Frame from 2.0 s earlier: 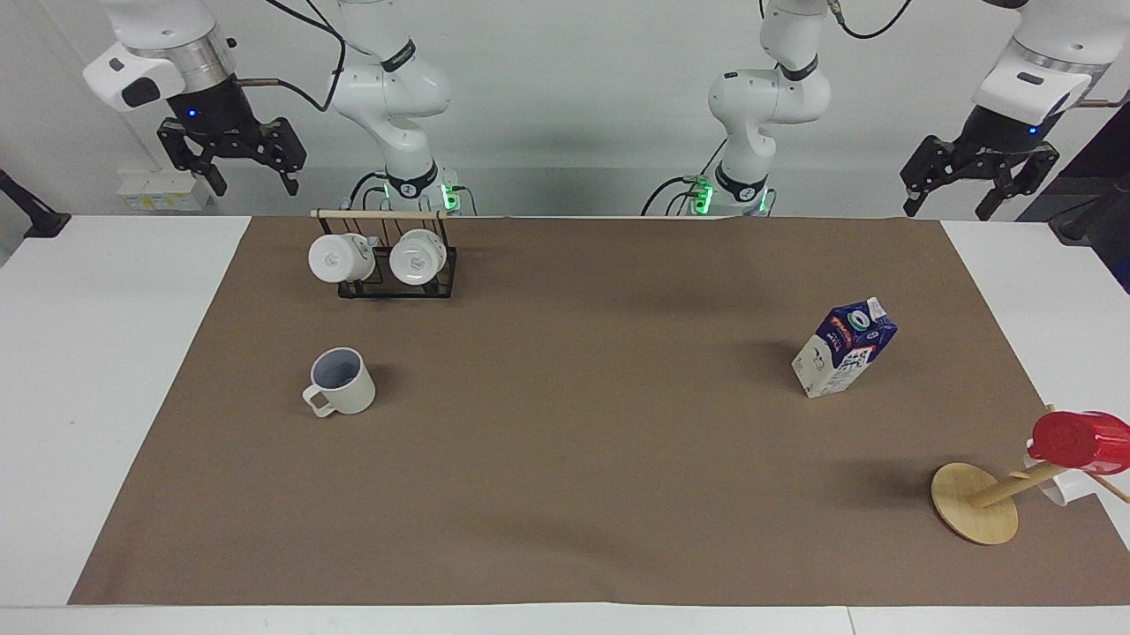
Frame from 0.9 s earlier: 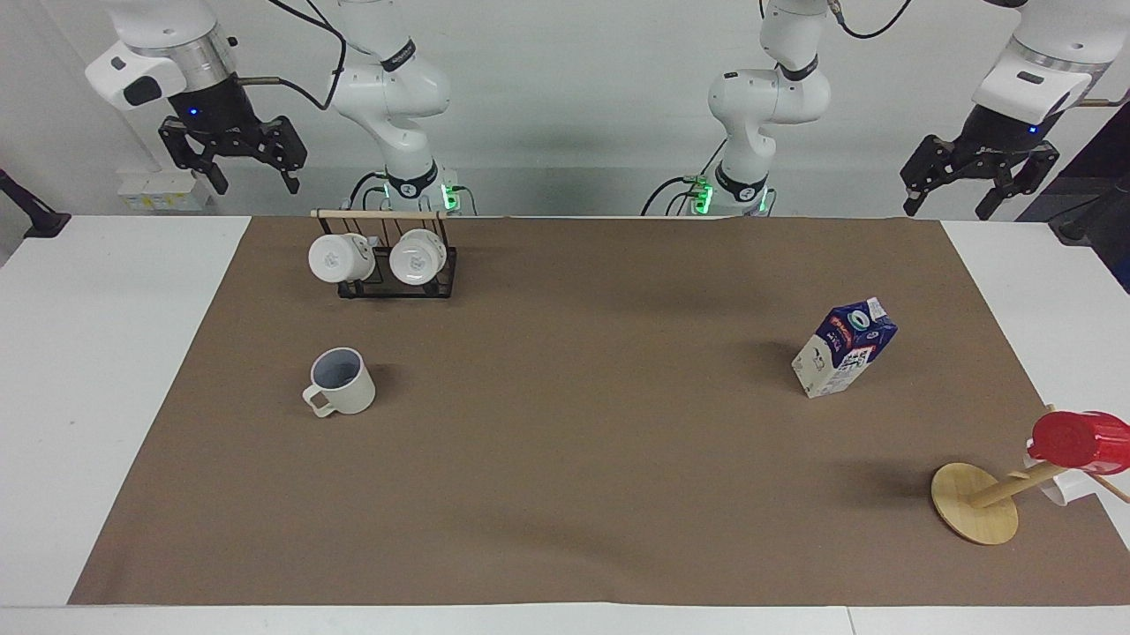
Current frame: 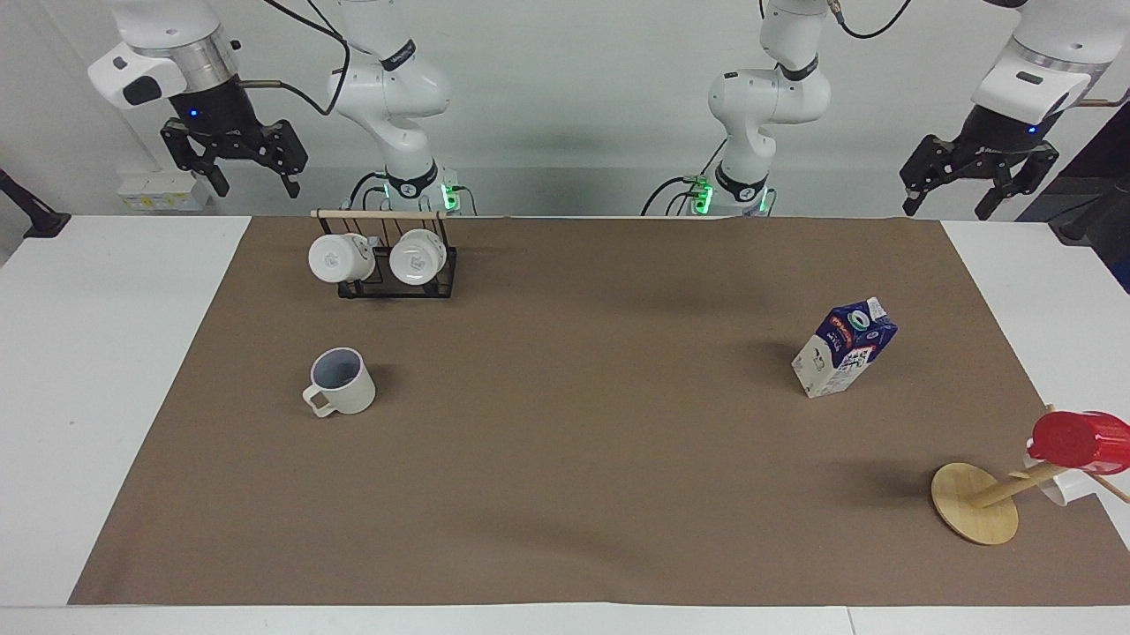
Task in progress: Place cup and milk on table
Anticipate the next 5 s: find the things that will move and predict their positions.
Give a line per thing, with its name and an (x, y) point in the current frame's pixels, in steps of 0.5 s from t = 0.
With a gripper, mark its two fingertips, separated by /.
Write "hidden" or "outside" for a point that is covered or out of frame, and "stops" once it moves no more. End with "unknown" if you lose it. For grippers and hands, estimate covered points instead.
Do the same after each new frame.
white mug with dark interior: (341, 383) (341, 383) (341, 383) (341, 383) (341, 383) (341, 383) (341, 385) (341, 391) (416, 362) (490, 354) (520, 360)
robot's right gripper: (226, 192)/(292, 194) (251, 234)/(316, 234) (292, 318)/(351, 316) (323, 353)/(377, 351) (337, 378)/(390, 376) (346, 382)/(382, 381) (363, 384)/(365, 384) (378, 386)/(380, 386) (435, 359)/(437, 360) (517, 355)/(519, 356) (565, 364)/(568, 365)

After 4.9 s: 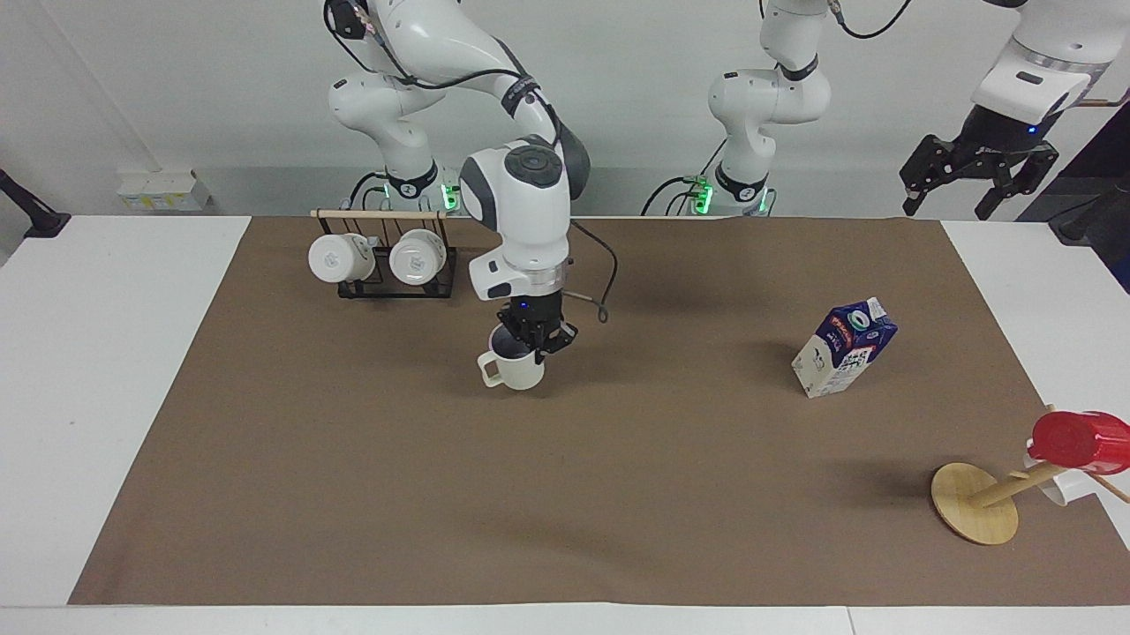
white mug with dark interior: (514, 358) (538, 365) (554, 369) stops
blue and white milk carton: (842, 347) (842, 347) (842, 347) (842, 347) (842, 347) (842, 347) (842, 347) (842, 347) (841, 348) (838, 351) (818, 354)
robot's left gripper: (912, 212)/(979, 215) (912, 212)/(979, 215) (912, 212)/(980, 215) (915, 214)/(983, 217) (917, 225)/(985, 228) (906, 279)/(972, 281) (879, 321)/(938, 321) (855, 335)/(909, 332) (835, 341)/(885, 336) (840, 339)/(864, 337) (788, 336)/(812, 333)
robot's right gripper: (557, 363)/(560, 364) (574, 369)/(576, 370) (579, 371)/(581, 372) (578, 371)/(581, 372) (560, 360)/(600, 371) (504, 325)/(559, 336) (384, 282)/(444, 290) (291, 244)/(353, 252) (227, 236)/(287, 242) (209, 202)/(273, 207) (238, 202)/(301, 208)

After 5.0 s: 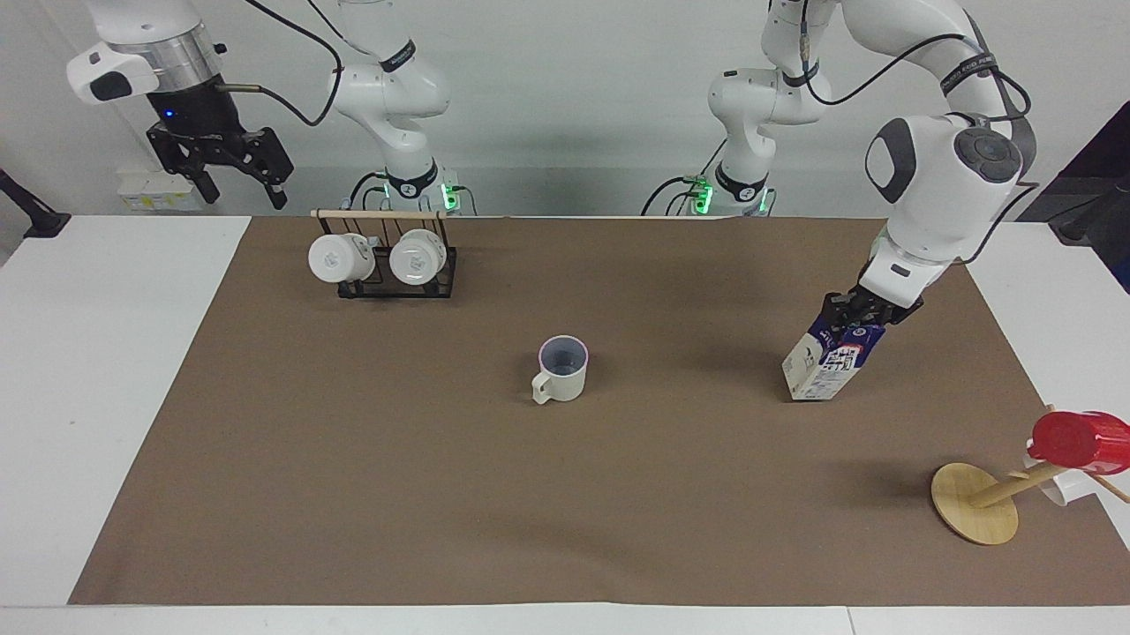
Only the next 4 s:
blue and white milk carton: (832, 353) (692, 364) (641, 371) (633, 366) stops
robot's left gripper: (798, 336)/(822, 334) (681, 339)/(705, 336) (632, 357)/(656, 354) (609, 346)/(653, 344) (617, 333)/(674, 331) (739, 272)/(803, 274) (878, 235)/(946, 237) (914, 211)/(982, 214) (914, 203)/(982, 206)

